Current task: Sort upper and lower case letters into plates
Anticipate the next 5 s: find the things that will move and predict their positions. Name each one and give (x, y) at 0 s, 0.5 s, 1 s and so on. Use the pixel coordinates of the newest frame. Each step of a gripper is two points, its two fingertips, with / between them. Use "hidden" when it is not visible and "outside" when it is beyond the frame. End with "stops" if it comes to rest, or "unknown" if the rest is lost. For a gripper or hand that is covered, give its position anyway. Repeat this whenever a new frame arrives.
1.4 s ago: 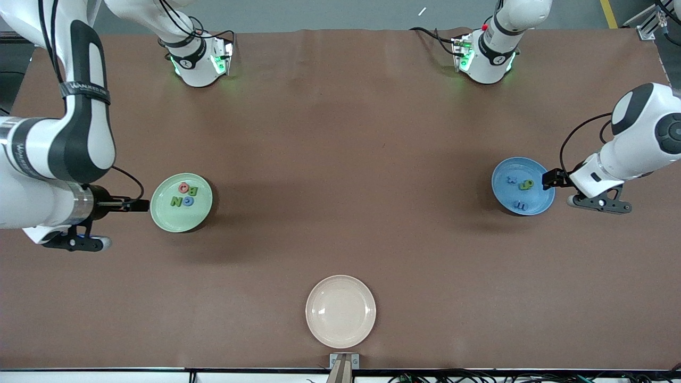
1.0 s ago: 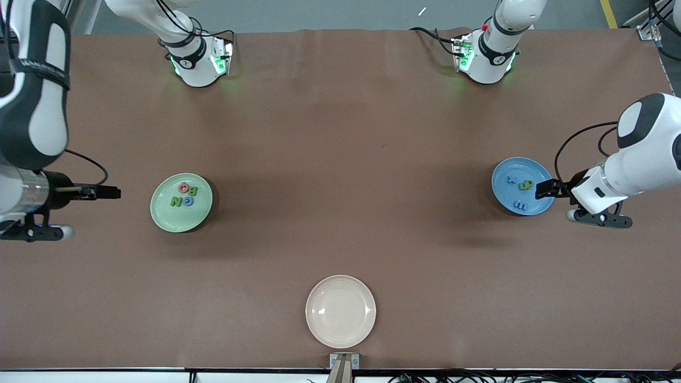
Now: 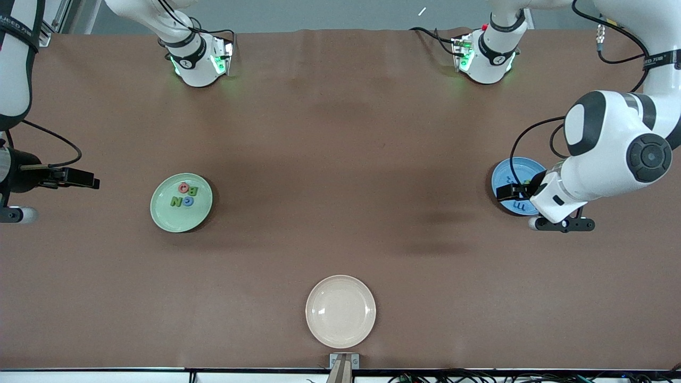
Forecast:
robot's left gripper: (500, 199)/(533, 199) (521, 198)/(557, 197) (542, 198)/(578, 197) (559, 196)/(595, 197) (568, 190)/(605, 191) (599, 158)/(642, 156) (621, 124)/(669, 120) (609, 128)/(655, 125) (607, 129)/(653, 126) (602, 130)/(647, 128) (588, 129)/(635, 128)
robot's right gripper: (60, 185)/(97, 185) (62, 186)/(99, 187) (62, 185)/(100, 185) (63, 183)/(101, 183) (60, 184)/(98, 184) (42, 180)/(83, 180) (48, 156)/(88, 156) (47, 136)/(86, 135) (46, 132)/(86, 132) (43, 131)/(83, 131) (40, 129)/(82, 129)

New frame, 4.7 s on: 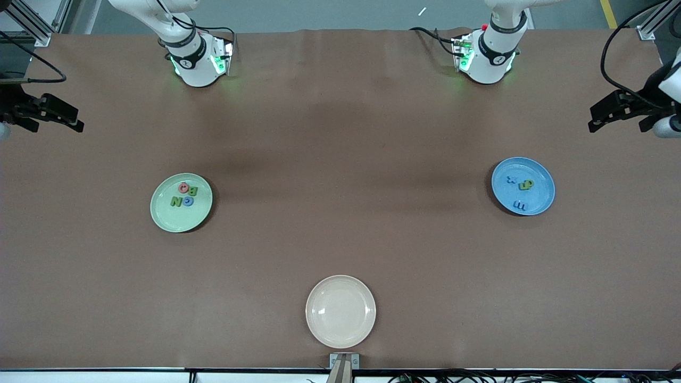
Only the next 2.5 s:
robot's left gripper: (592, 129)/(638, 129) (595, 129)/(642, 128) (599, 129)/(646, 127) (603, 136)/(651, 135) (599, 152)/(647, 150) (603, 153)/(649, 151)

